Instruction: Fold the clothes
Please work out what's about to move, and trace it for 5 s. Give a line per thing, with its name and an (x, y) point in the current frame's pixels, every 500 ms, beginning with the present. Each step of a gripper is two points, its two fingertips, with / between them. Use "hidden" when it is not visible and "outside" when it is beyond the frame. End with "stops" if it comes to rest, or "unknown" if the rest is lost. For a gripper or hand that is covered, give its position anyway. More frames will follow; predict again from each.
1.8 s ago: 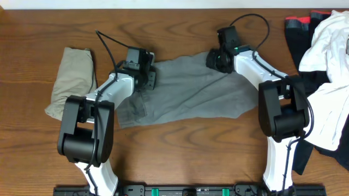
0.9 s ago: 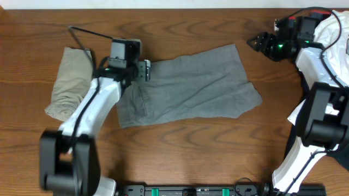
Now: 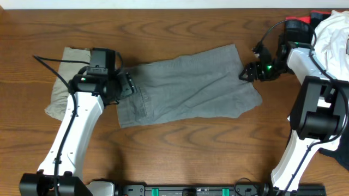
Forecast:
grey shorts: (188, 88) (188, 88) (188, 88) (188, 88) (188, 88) (191, 89) (193, 89) (175, 93) (178, 92) (192, 89) (190, 89)
robot's left gripper: (114, 93)/(133, 86) (113, 94)/(131, 86) (113, 94)/(131, 86) (113, 92)/(131, 84) (113, 93)/(131, 85) (113, 93)/(131, 85) (113, 93)/(131, 85) (113, 93)/(131, 85) (112, 93)/(131, 85) (113, 97)/(132, 89) (113, 101)/(132, 93)
robot's right gripper: (239, 78)/(251, 78) (233, 81)/(236, 81) (231, 80)/(240, 79) (247, 77)/(255, 78) (231, 81)/(235, 82) (239, 83)/(239, 83) (235, 80)/(235, 80) (215, 89)/(215, 89) (224, 86)/(224, 86) (247, 80)/(247, 80) (222, 75)/(222, 75)

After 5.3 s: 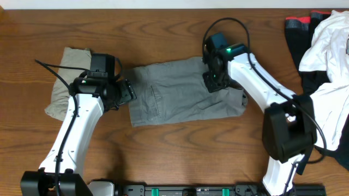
grey shorts: (182, 91) (174, 94) (174, 94) (175, 93) (175, 93) (175, 93) (175, 92) (174, 92) (174, 92) (174, 95) (173, 96)
robot's left gripper: (113, 101)/(132, 93) (113, 101)/(132, 93) (113, 101)/(132, 93) (113, 100)/(132, 92) (113, 99)/(132, 91) (113, 100)/(132, 92) (113, 102)/(132, 93) (116, 100)/(136, 91) (118, 97)/(138, 88) (118, 100)/(138, 91) (118, 106)/(141, 94)
robot's right gripper: (214, 87)/(214, 87) (198, 91)/(201, 90) (185, 89)/(187, 88) (229, 79)/(229, 79) (199, 114)/(199, 114) (206, 73)/(206, 73) (190, 62)/(190, 62) (201, 59)/(201, 59) (216, 98)/(216, 98) (207, 119)/(207, 119) (207, 92)/(215, 91)

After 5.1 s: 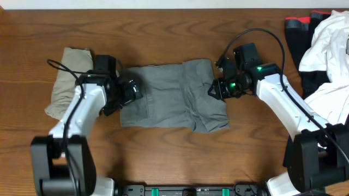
grey shorts: (173, 96) (173, 96) (179, 95) (176, 100) (172, 102) (174, 102) (179, 102) (182, 102) (184, 102) stops
robot's left gripper: (118, 107)/(140, 94) (121, 106)/(139, 95) (136, 98)/(143, 94) (140, 105)/(140, 105) (126, 91)/(127, 91) (149, 96)/(150, 96) (168, 103)/(171, 103) (170, 101)/(173, 100) (176, 100)/(179, 100) (184, 100)/(196, 98) (192, 79)/(193, 79)
robot's right gripper: (209, 92)/(216, 91) (209, 97)/(212, 97) (207, 99)/(210, 99) (208, 100)/(210, 100) (209, 100)/(211, 100) (209, 100)/(211, 100) (208, 100)/(210, 100) (203, 102)/(203, 102) (202, 109)/(202, 109) stops

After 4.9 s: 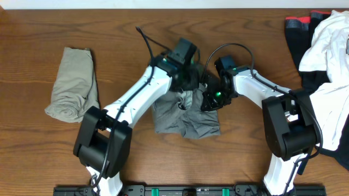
robot's left gripper: (195, 83)/(195, 83) (179, 78)/(187, 77) (182, 80)/(183, 80) (152, 73)/(153, 73) (181, 109)/(181, 109) (177, 106)/(178, 106) (180, 121)/(182, 121) (173, 127)/(174, 127) (179, 80)/(180, 80) (179, 76)/(181, 76) (165, 87)/(172, 87)

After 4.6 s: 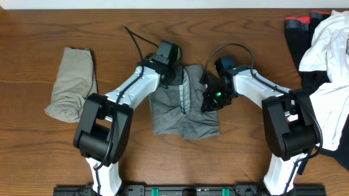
grey shorts: (183, 102) (184, 102) (184, 102) (185, 102) (187, 102) (188, 102) (189, 102) (190, 103) (191, 103) (188, 102) (186, 102)
robot's left gripper: (176, 76)/(180, 76) (165, 93)/(169, 93) (173, 120)/(178, 122) (158, 102)/(171, 104) (145, 102)/(164, 99) (161, 101)/(164, 100) (163, 103)/(163, 103) (162, 96)/(163, 96) (166, 102)/(167, 102) (163, 97)/(164, 97) (163, 97)/(164, 96)
robot's right gripper: (203, 110)/(203, 110) (203, 110)/(203, 110) (203, 110)/(203, 110) (203, 110)/(203, 110) (201, 108)/(208, 106) (201, 99)/(205, 98) (194, 94)/(195, 94) (196, 98)/(196, 98) (197, 100)/(197, 100) (197, 102)/(197, 102) (198, 103)/(198, 103)

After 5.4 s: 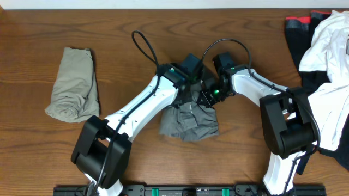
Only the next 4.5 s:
grey shorts: (190, 103) (186, 104) (181, 104) (181, 104) (181, 104) (181, 104) (179, 104) (178, 105) (177, 105) (171, 105)
robot's left gripper: (178, 99)/(179, 99) (177, 100)/(178, 100) (127, 101)/(143, 96) (158, 100)/(175, 101) (170, 112)/(186, 119) (170, 114)/(185, 122) (176, 114)/(190, 124) (157, 120)/(158, 120) (119, 120)/(131, 120) (121, 105)/(123, 105)

